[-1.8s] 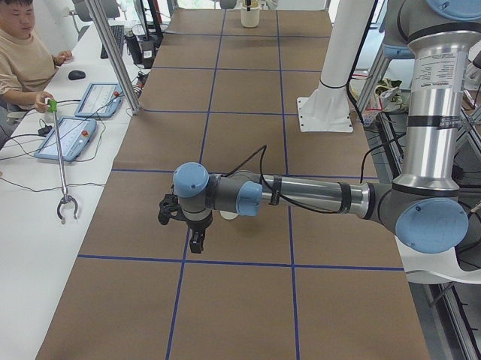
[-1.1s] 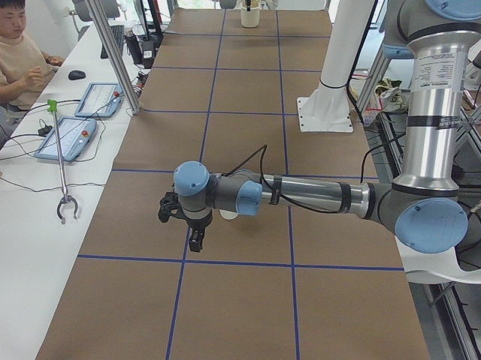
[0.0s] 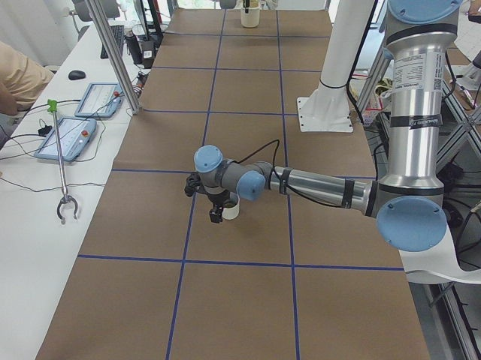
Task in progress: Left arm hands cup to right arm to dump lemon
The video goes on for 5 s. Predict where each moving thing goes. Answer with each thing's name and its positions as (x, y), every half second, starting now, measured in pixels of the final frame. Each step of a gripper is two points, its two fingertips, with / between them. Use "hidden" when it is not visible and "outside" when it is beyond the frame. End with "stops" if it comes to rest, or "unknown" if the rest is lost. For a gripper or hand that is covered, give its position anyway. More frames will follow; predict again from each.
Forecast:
white mug: (230, 208) (230, 208) (230, 208) (229, 200) (228, 185) (226, 169) (226, 144) (227, 116) (226, 91) (223, 77) (219, 72)
robot's left gripper: (217, 224)/(225, 203) (227, 216)/(234, 196) (229, 220)/(235, 200) (227, 222)/(233, 203) (231, 215)/(232, 211) (229, 191)/(229, 190) (229, 145)/(229, 144) (239, 106)/(238, 106) (238, 81)/(237, 81) (229, 74)/(228, 74) (227, 67)/(226, 67)
robot's right gripper: (248, 14)/(246, 9) (248, 15)/(246, 9) (248, 15)/(246, 10) (248, 15)/(246, 10) (248, 16)/(246, 11) (247, 18)/(244, 14) (240, 25)/(238, 21) (232, 46)/(231, 42) (231, 62)/(229, 58) (239, 73)/(236, 68) (244, 77)/(239, 70)

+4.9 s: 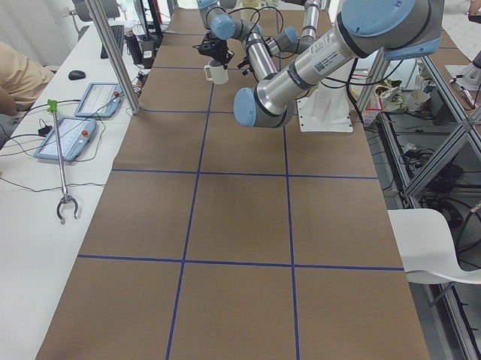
white mug: (218, 73) (223, 68) (226, 68) (228, 69) (230, 68) (233, 68) (235, 67) stops
robot's left gripper: (226, 69)/(226, 69) (231, 64)/(230, 64) (232, 65)/(232, 65) (236, 66)/(235, 66) (239, 66)/(238, 66) (240, 65)/(239, 65) (242, 65)/(242, 65) (244, 64)/(244, 64) (245, 64)/(244, 64) (249, 57)/(241, 55) (245, 49)/(229, 43)

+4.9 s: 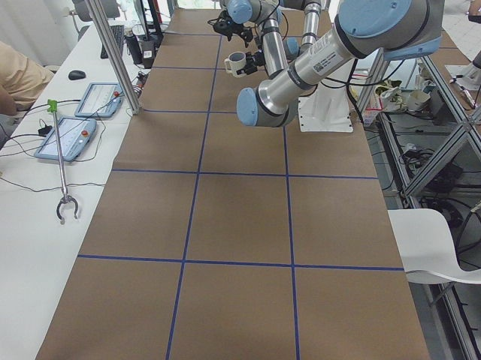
robot's left gripper: (246, 48)/(230, 42) (239, 58)/(223, 52) (237, 61)/(221, 55) (237, 62)/(221, 56) (237, 62)/(221, 56) (237, 62)/(221, 55) (237, 61)/(221, 55) (238, 60)/(221, 54) (235, 60)/(218, 53) (232, 59)/(215, 53) (228, 59)/(212, 52)
robot's right gripper: (237, 73)/(235, 64) (239, 53)/(237, 46) (236, 26)/(234, 21) (239, 7)/(240, 7) outside/(244, 4) outside/(245, 4) outside/(248, 4) outside/(249, 4) outside/(248, 2) outside/(249, 0) outside

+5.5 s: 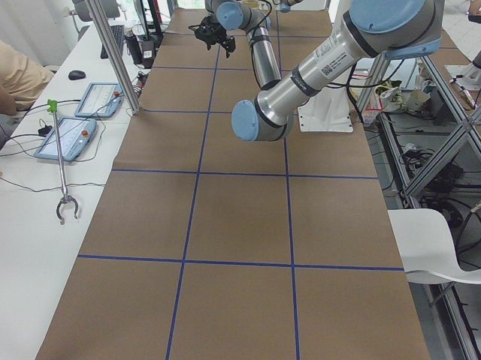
white mug: hidden hidden hidden hidden hidden (209, 37) (214, 54) (222, 61) (229, 65) (235, 68) (236, 67)
robot's left gripper: (228, 58)/(211, 51) (228, 58)/(211, 51) (228, 58)/(211, 51) (229, 57)/(212, 50) (233, 56)/(216, 48) (236, 55)/(220, 47) (230, 61)/(215, 51) (230, 62)/(218, 53) (240, 66)/(229, 57) (247, 66)/(239, 59) (247, 66)/(240, 60)
robot's right gripper: outside outside outside outside/(226, 11) (212, 18)/(216, 25) (209, 36)/(211, 36) (214, 64)/(216, 59) (224, 74)/(226, 65) (231, 77)/(233, 68) stops

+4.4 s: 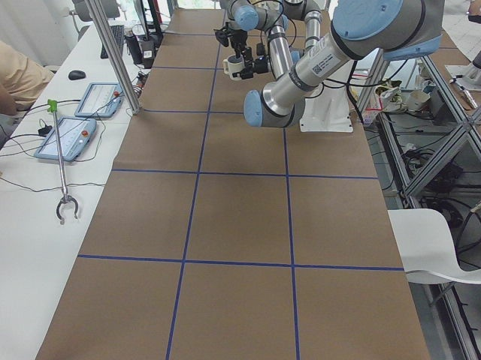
white mug: (234, 68) (235, 68) (236, 67) (237, 67) (237, 66) (237, 66) (239, 62) (239, 69) (239, 83) (235, 121) (231, 159)
robot's left gripper: (247, 66)/(238, 58) (247, 66)/(240, 60) (247, 66)/(241, 61) (246, 66)/(242, 62) (245, 66)/(242, 64) (245, 65)/(244, 65) (245, 61)/(245, 61) (245, 54)/(244, 54) (243, 84)/(243, 83) (231, 130)/(231, 129) (221, 177)/(221, 176)
robot's right gripper: (233, 77)/(234, 68) (234, 76)/(235, 68) (236, 75)/(236, 66) (236, 75)/(237, 66) (236, 75)/(237, 66) (236, 75)/(237, 66) (239, 81)/(240, 71) (239, 87)/(240, 76) (234, 79)/(233, 69) (230, 58)/(228, 48) (234, 29)/(231, 21)

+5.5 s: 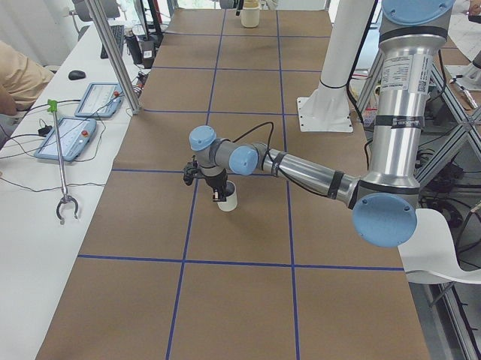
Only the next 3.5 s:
white mug: (227, 196) (229, 201) (232, 206) stops
robot's left gripper: (224, 200)/(224, 200) (229, 205)/(229, 204) (223, 208)/(226, 192) (209, 227)/(215, 204) (206, 247)/(211, 221) (210, 243)/(213, 217) (209, 241)/(213, 215) (206, 238)/(210, 212)
robot's right gripper: (238, 17)/(235, 10) (239, 17)/(236, 11) (239, 15)/(237, 8) (242, 7)/outside (249, 6)/outside stops

